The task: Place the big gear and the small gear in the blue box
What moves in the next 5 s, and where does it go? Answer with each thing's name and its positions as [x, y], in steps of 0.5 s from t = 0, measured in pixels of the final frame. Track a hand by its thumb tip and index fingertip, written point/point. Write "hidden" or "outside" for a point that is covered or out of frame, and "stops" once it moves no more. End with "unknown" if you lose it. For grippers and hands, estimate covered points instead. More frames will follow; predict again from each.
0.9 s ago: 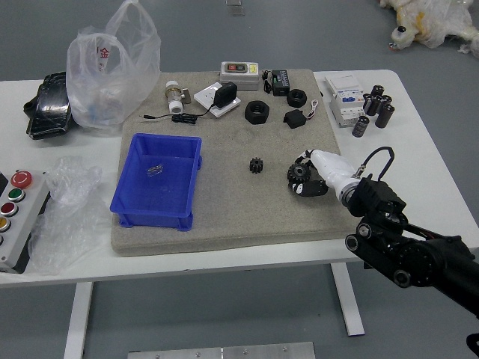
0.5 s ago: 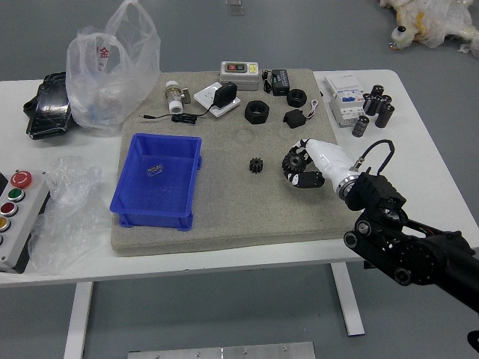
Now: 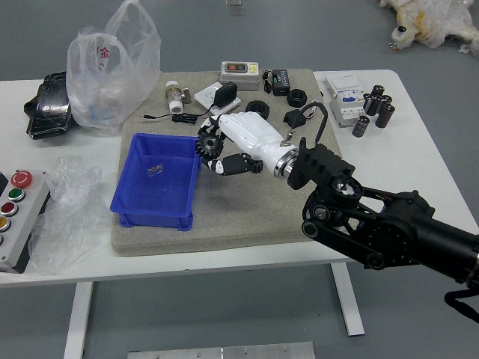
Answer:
big black gear: [209, 145] [178, 176] [164, 187] [147, 181] [148, 181] [160, 182] [169, 183] [174, 183] stops
small black gear: [256, 165] hidden hidden [256, 165] [256, 165] [255, 163] [249, 153] [215, 149] [174, 168] [171, 195] [172, 200]
white five-fingered robot hand: [207, 162]/[202, 132] [186, 189]/[171, 157] [187, 184]/[168, 149] [213, 163]/[204, 133] [252, 171]/[252, 138] [246, 178]/[248, 146] [247, 165]/[246, 142] [219, 161]/[212, 140] [182, 182]/[168, 156] [183, 184]/[160, 141] [199, 164]/[184, 117]

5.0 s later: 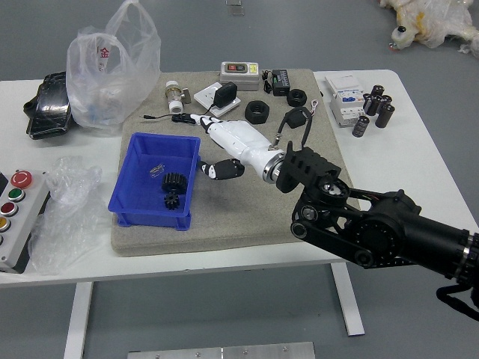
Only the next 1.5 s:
white five-fingered robot hand: [199, 164]/[184, 117] [285, 125]/[281, 92] [367, 126]/[375, 101] [385, 117]/[396, 99]

